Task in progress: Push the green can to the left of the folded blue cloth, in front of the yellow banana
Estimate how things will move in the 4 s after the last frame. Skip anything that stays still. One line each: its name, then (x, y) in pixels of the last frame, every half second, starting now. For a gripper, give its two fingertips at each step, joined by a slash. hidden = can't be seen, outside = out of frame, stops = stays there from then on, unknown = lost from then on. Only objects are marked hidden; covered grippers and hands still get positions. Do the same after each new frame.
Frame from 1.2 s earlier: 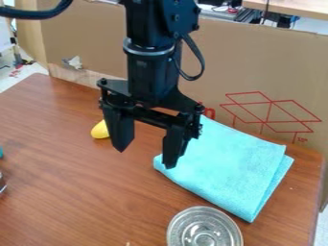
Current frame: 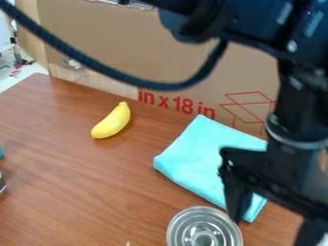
green can: (204, 242) (204, 242) (201, 242) (170, 231) (131, 212) (107, 190) (101, 181) stops
black robot gripper: (236, 223)/(302, 244) outside outside outside (154, 242)/(207, 244) (115, 229)/(162, 242) (78, 212)/(126, 223) (54, 196)/(107, 211) (30, 180)/(88, 198)

